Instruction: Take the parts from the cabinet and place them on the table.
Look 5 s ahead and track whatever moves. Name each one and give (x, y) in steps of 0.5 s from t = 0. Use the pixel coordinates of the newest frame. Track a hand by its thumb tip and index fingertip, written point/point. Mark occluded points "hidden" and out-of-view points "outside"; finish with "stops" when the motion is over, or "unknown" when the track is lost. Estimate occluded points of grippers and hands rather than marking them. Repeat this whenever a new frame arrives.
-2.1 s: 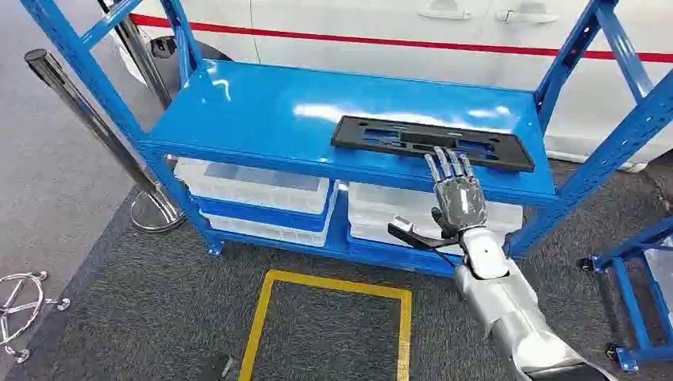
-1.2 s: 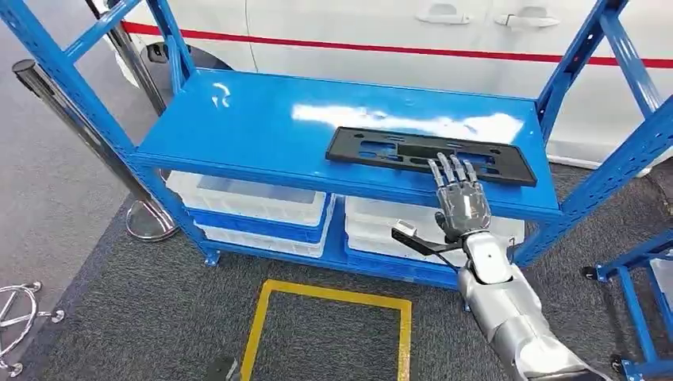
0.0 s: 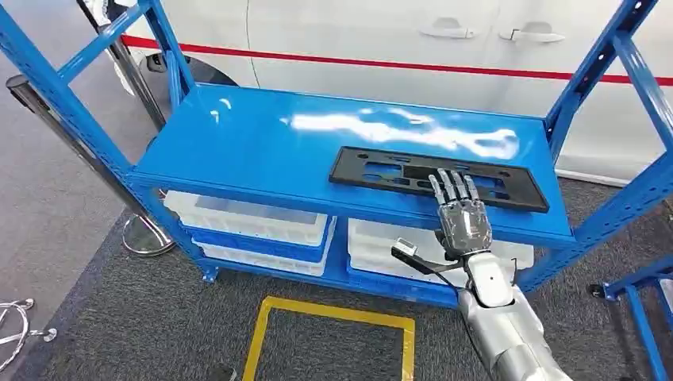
black plastic license plate bracket: (437, 179) (446, 196) (454, 214) (467, 215) (462, 214) (470, 212) (465, 211) (474, 211) (475, 213) (484, 204) (495, 206)
right robot hand: (440, 232)/(431, 176) (447, 233)/(439, 174) (454, 234)/(446, 173) (453, 233)/(446, 172) (456, 233)/(449, 172) (457, 231)/(451, 169) (459, 229)/(453, 180) (456, 223)/(448, 199) (456, 223)/(440, 198) (483, 214)/(472, 188) (523, 214)/(519, 186)

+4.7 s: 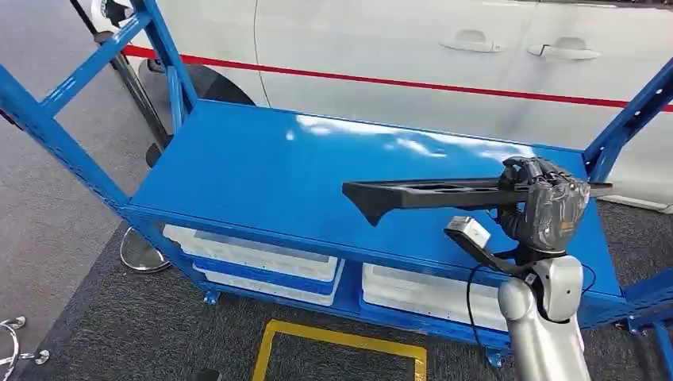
black plastic license plate bracket: (492, 196) (498, 216) (458, 245) (424, 276) (414, 309) (404, 315) (409, 333) (405, 344) stops
right robot hand: (507, 205)/(504, 179) (536, 221)/(533, 192) (504, 237)/(493, 207) (478, 257)/(460, 226) (475, 286)/(455, 255) (474, 292)/(455, 264) (473, 304)/(455, 279) (466, 317)/(448, 294) (461, 323)/(442, 300) stops

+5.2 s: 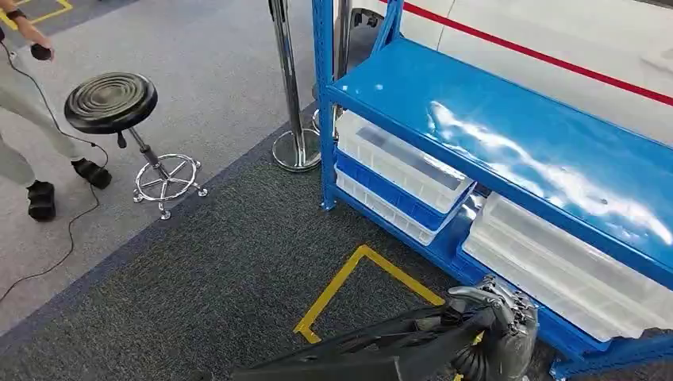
black plastic license plate bracket: (402, 342) (426, 265) (423, 253) (381, 279) (368, 292) (365, 298) (363, 305) (354, 312) (349, 317) (343, 319) (340, 318)
right robot hand: (467, 324)/(447, 302) (463, 258)/(442, 232) (459, 240)/(436, 215) (425, 251)/(403, 226) (413, 253)/(392, 228) (409, 250)/(388, 225) (405, 247)/(385, 223) (403, 253)/(383, 229) (401, 261)/(380, 238) (395, 266)/(374, 244) (393, 268)/(371, 245)
standing person's hand: (40, 46)/(52, 58) (111, 22)/(122, 34) (163, 13)/(172, 25) outside outside outside (450, 8)/(453, 20) (529, 27)/(533, 38) (607, 55)/(611, 67) (663, 72)/(667, 84) outside
seated person's right hand (as seen in image): outside outside outside outside outside outside outside (56, 42)/(58, 53) (131, 19)/(133, 30) (205, 8)/(206, 17) (270, 2)/(271, 10)
seated person's left hand (as seen in image): outside outside outside outside outside outside outside (55, 40)/(52, 49) (130, 17)/(127, 26) (179, 8)/(175, 17) outside

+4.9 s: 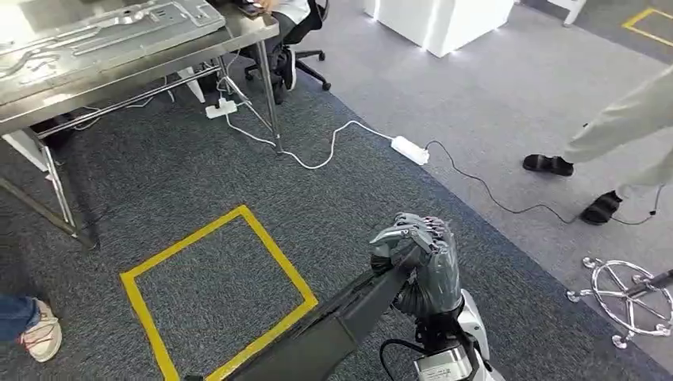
right robot hand: (393, 268)/(371, 246) (393, 264)/(371, 242) (391, 259)/(368, 236) (391, 257)/(368, 234) (392, 257)/(370, 234) (393, 256)/(371, 233) (395, 258)/(373, 234) stops
seated person's right hand (as seen in image): (259, 2)/(260, 9) (319, 3)/(319, 11) (390, 2)/(388, 9) (447, 7)/(446, 16) (465, 13)/(463, 21) (472, 20)/(469, 27) (482, 26)/(478, 33) (491, 33)/(488, 40) (498, 41)/(495, 49) (497, 38)/(494, 45) (506, 51)/(503, 58)
seated person's left hand (as seen in image): outside outside outside (450, 5)/(445, 12) (466, 9)/(461, 16) (473, 16)/(468, 22) (483, 22)/(477, 28) (492, 28)/(486, 35) (499, 36)/(493, 43) (498, 33)/(492, 39) (507, 43)/(501, 49)

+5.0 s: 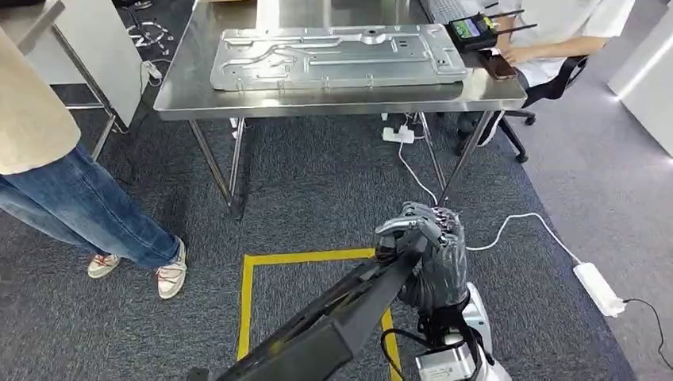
black plastic license plate bracket: (341, 314) (341, 313) (341, 312) (341, 312) (341, 311) (341, 310) (342, 310) (343, 308) (363, 293) (463, 156) (455, 167)
right robot hand: (399, 258)/(376, 235) (399, 257)/(376, 234) (399, 256)/(376, 233) (399, 256)/(376, 233) (399, 256)/(376, 233) (398, 254)/(375, 231) (398, 253)/(376, 230) (400, 253)/(377, 229) (428, 240)/(408, 216) (509, 142)/(494, 109) (486, 152)/(470, 124)
seated person's right hand (as seen in image): (506, 51)/(503, 58) (501, 51)/(497, 58) (508, 64)/(505, 72) (512, 76)/(509, 85) (531, 94)/(527, 103) (537, 104)/(534, 113) (547, 116)/(543, 126) (558, 130)/(554, 141) (569, 138)/(565, 148) (573, 130)/(569, 141) (573, 134)/(568, 145)
seated person's left hand (as seen in image): (507, 43)/(501, 49) (503, 43)/(496, 49) (510, 55)/(504, 61) (514, 66)/(507, 73) (529, 80)/(522, 87) (535, 88)/(527, 96) (543, 97)/(535, 104) (553, 106)/(545, 114) (560, 113)/(552, 120) stops

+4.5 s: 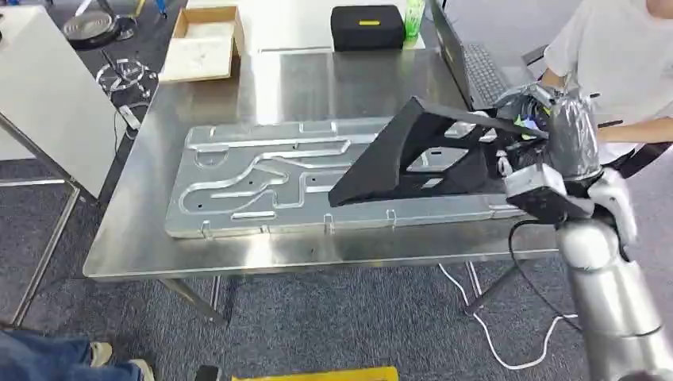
black plastic license plate bracket: (463, 156) (455, 167) (446, 178) (440, 187) (437, 194) (432, 200) (450, 173) (464, 167) (474, 166) (466, 178) (458, 187)
right robot hand: (509, 142)/(494, 109) (486, 152)/(470, 124) (464, 162)/(447, 139) (446, 169)/(431, 137) (437, 170)/(427, 111) (429, 172)/(423, 86) (463, 160)/(450, 81) (480, 160)/(470, 80) (492, 161)/(483, 82) (482, 168)/(472, 92) (472, 173)/(461, 100)
seated person's right hand (as seen in image): (573, 130)/(569, 141) (573, 134)/(568, 145) (573, 138)/(568, 148) (574, 140)/(568, 151) (575, 141)/(570, 152) (577, 142)/(572, 153) (575, 141)/(570, 152) (579, 145)/(573, 155) (582, 149)/(577, 160) (583, 156)/(579, 169) (582, 156)/(579, 170)
seated person's left hand (as seen in image): (557, 105)/(549, 113) (561, 108)/(552, 115) (564, 110)/(555, 117) (566, 112)/(557, 119) (566, 112)/(558, 120) (568, 113)/(559, 120) (567, 112)/(558, 119) (567, 109)/(558, 116) (569, 104)/(558, 111) (574, 86)/(561, 97) (571, 75)/(555, 88)

